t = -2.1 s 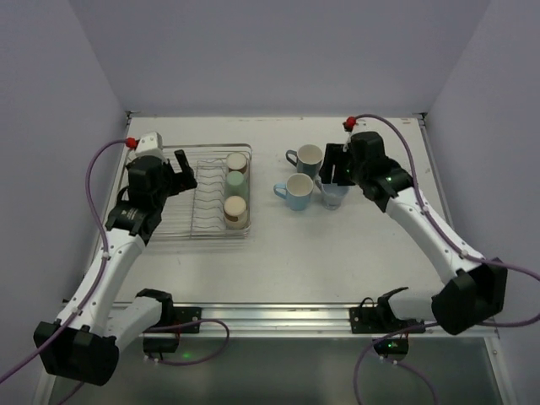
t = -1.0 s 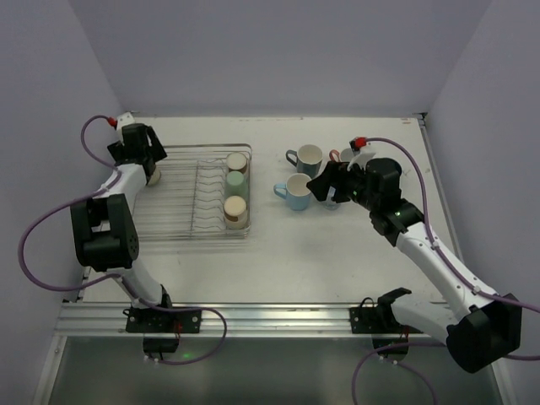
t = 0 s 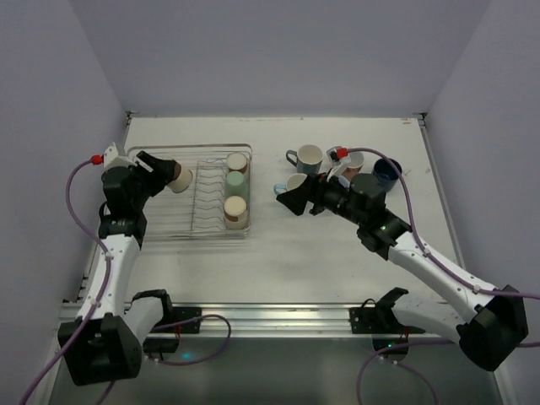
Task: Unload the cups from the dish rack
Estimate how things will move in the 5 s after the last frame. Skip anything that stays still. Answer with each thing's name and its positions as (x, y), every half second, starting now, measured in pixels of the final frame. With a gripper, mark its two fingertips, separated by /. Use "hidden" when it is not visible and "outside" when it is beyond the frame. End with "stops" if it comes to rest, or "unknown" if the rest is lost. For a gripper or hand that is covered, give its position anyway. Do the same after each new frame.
cream cup with brown band: (178, 177) (232, 189) (243, 182) (283, 204) (301, 234) stops
cream cup with brown patch: (236, 212) (236, 212) (236, 212) (236, 212) (236, 212) (236, 212) (236, 212) (236, 212) (237, 205) (247, 196) (263, 197)
robot's left gripper: (160, 173)/(174, 162) (217, 185)/(222, 180) (227, 191)/(230, 186) (198, 179)/(222, 181) (187, 199)/(215, 200) (205, 205)/(230, 209) (222, 204)/(245, 208) (223, 206)/(247, 212) (224, 200)/(244, 204) (225, 186)/(243, 190) (250, 198)/(258, 205)
robot's right gripper: (278, 196)/(294, 191) (241, 203)/(253, 197) (241, 187)/(241, 187) (280, 199)/(281, 198) (294, 237)/(295, 236) (283, 240)/(300, 232) (289, 223)/(306, 216) (292, 227)/(309, 219) (288, 227)/(305, 219) (262, 215)/(275, 207) (261, 210)/(263, 207)

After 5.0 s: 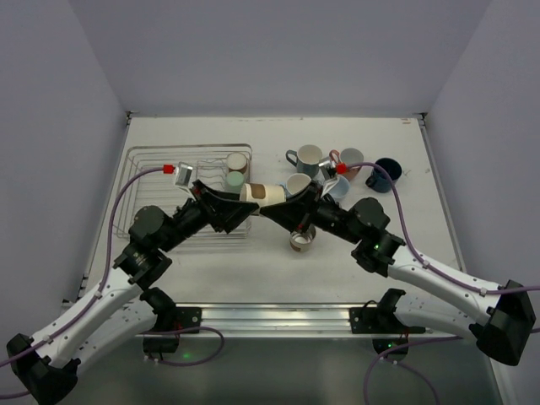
cream cup with brown patch: (263, 197) (282, 212) (301, 223) (302, 230) stops
light green cup: (236, 189) (236, 189) (236, 189) (236, 189) (236, 189) (236, 189) (236, 189) (236, 189) (240, 175) (257, 196) (271, 200)
robot's left gripper: (250, 198)/(258, 205) (211, 185)/(234, 192) (192, 210)/(222, 214) (190, 207)/(220, 212) (191, 206)/(221, 212) (203, 202)/(232, 207) (224, 177)/(252, 180) (228, 178)/(244, 179) (220, 159)/(238, 159) (244, 189)/(251, 192) (244, 191)/(254, 197)
robot's right gripper: (261, 210)/(263, 207) (275, 219)/(276, 218) (296, 227)/(297, 226) (295, 231)/(296, 230) (295, 233)/(297, 232) (284, 223)/(296, 216) (295, 224)/(306, 218) (291, 228)/(301, 221) (274, 220)/(289, 210) (265, 213)/(276, 203) (266, 209)/(266, 208)

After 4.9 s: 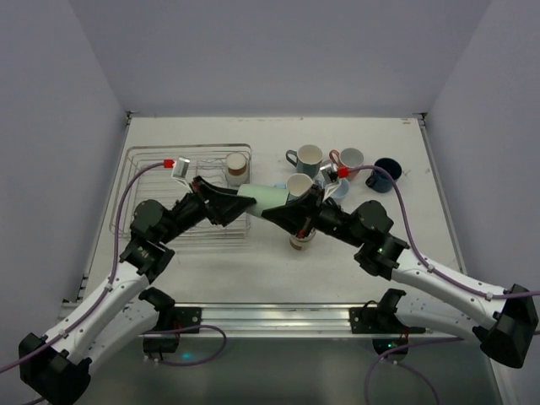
light green cup: (263, 201) (330, 197) (347, 221) (338, 227) stops
white cup with brown band: (237, 169) (237, 169) (237, 169) (237, 169) (237, 169) (237, 169) (237, 169) (237, 168) (236, 153) (258, 182) (271, 197)
robot's left gripper: (247, 192)/(254, 198) (197, 188)/(225, 192) (191, 205)/(220, 209) (192, 205)/(222, 210) (204, 192)/(233, 196) (225, 166)/(250, 167) (227, 154)/(250, 156) (227, 160)/(246, 162) (215, 136)/(237, 135) (248, 184)/(256, 183) (261, 190)/(264, 191)
robot's right gripper: (263, 211)/(264, 211) (316, 200)/(317, 200) (336, 228)/(336, 227) (324, 234)/(327, 233) (322, 218)/(336, 216) (326, 215)/(338, 212) (324, 214)/(335, 211) (321, 216)/(333, 213) (300, 214)/(314, 207) (282, 207)/(289, 199) (270, 205)/(270, 204)

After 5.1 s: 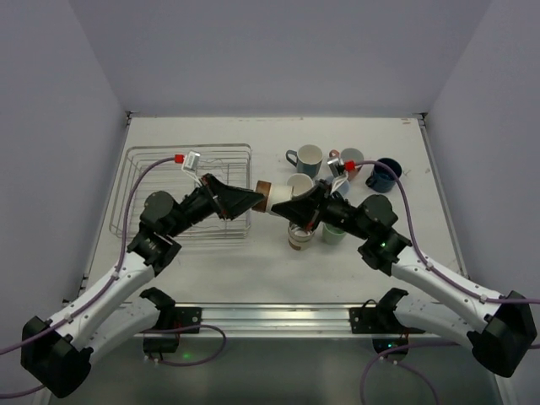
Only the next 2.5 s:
white cup with brown band: (273, 198) (303, 207) (305, 208) (304, 220) (305, 224) (305, 224)
robot's left gripper: (255, 191)/(262, 194) (200, 190)/(227, 195) (192, 208)/(221, 214) stops
robot's right gripper: (273, 207)/(273, 206) (299, 214)/(299, 214) (302, 214)/(303, 214) (297, 222)/(297, 222) (293, 226)/(301, 221) (291, 209)/(320, 196)

